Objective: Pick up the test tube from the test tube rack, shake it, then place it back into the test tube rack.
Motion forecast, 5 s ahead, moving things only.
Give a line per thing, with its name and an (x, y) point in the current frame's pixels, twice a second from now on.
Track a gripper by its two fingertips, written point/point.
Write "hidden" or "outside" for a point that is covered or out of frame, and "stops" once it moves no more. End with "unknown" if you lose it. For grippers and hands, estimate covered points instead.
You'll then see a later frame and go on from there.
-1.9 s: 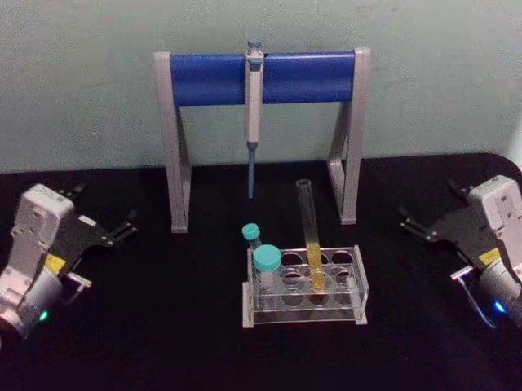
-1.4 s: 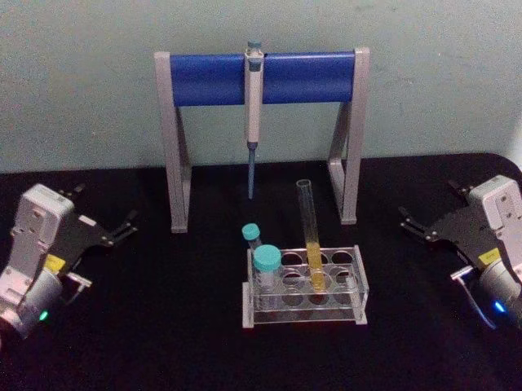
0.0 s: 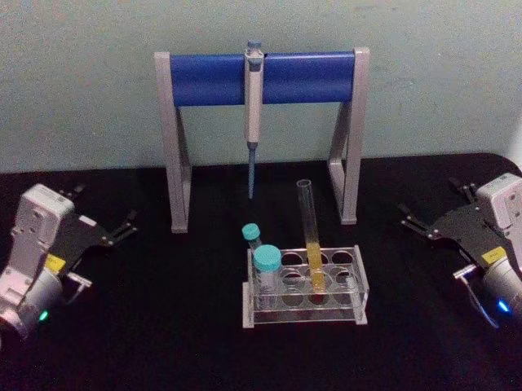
robot's right gripper: (405, 206)/(452, 180) (375, 204)/(419, 173) (325, 212)/(361, 175) (299, 220)/(330, 183) (293, 226)/(324, 191) (295, 223)/(327, 191) (295, 223)/(327, 192) (294, 225)/(326, 194) (294, 225)/(325, 194) (297, 220)/(320, 197) (307, 213)/(314, 205)

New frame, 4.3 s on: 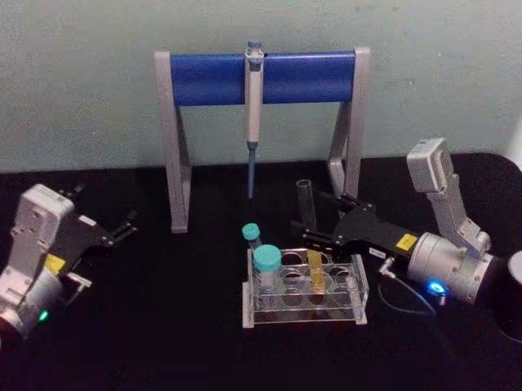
glass test tube with yellow liquid: (312, 239) (312, 239) (312, 238) (313, 237) (316, 227) (324, 208) (339, 189) (340, 180) (330, 187) (348, 203) (366, 191)
robot's right gripper: (295, 223)/(323, 195) (302, 216)/(316, 202) (307, 213)/(314, 205) (307, 213)/(314, 205) (312, 204)/(320, 197) (323, 187)/(331, 179) (342, 169)/(350, 160) (348, 159)/(357, 150) (331, 168)/(339, 158) (350, 188)/(358, 178) (372, 176)/(380, 167)

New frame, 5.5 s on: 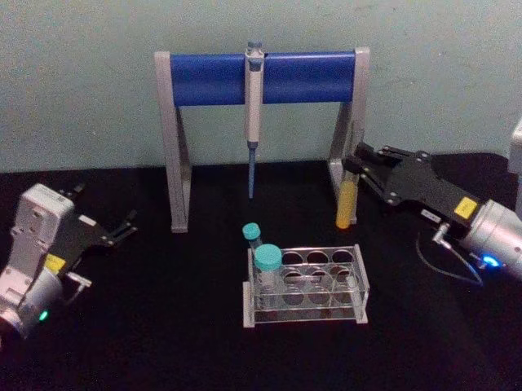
glass test tube with yellow liquid: (350, 173) (325, 184) (343, 203) (356, 187) (340, 179) (331, 183) (346, 188) (355, 188) (337, 180) (331, 192) (342, 195)
robot's right gripper: (350, 156)/(357, 147) (329, 166)/(336, 156) (350, 184)/(357, 174) (365, 166)/(372, 157) (340, 157)/(347, 148) (322, 171)/(328, 161) (343, 189)/(350, 178) (361, 166)/(368, 157) (338, 157)/(345, 148) (330, 174)/(336, 164) (356, 174)/(363, 164)

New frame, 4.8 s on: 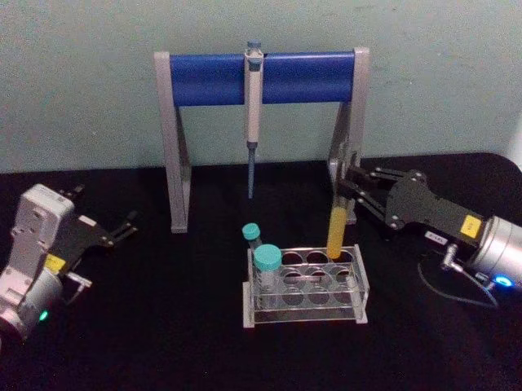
glass test tube with yellow liquid: (340, 200) (346, 187) (339, 193) (330, 202) (321, 212) (318, 221) (316, 229) (315, 235) (314, 238) stops
robot's right gripper: (346, 180)/(353, 170) (354, 166)/(361, 157) (337, 171)/(344, 162) (327, 183)/(333, 174) (323, 189)/(329, 180) (319, 199)/(325, 191) (316, 206)/(322, 198) (314, 212)/(320, 204) stops

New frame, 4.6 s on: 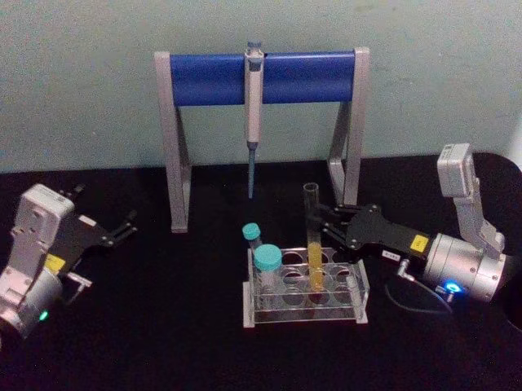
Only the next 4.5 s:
robot's right gripper: (312, 216)/(318, 208) (311, 217)/(318, 207) (304, 224)/(322, 198) (312, 217)/(339, 182) (379, 187)/(424, 163) (385, 224)/(432, 206) stops

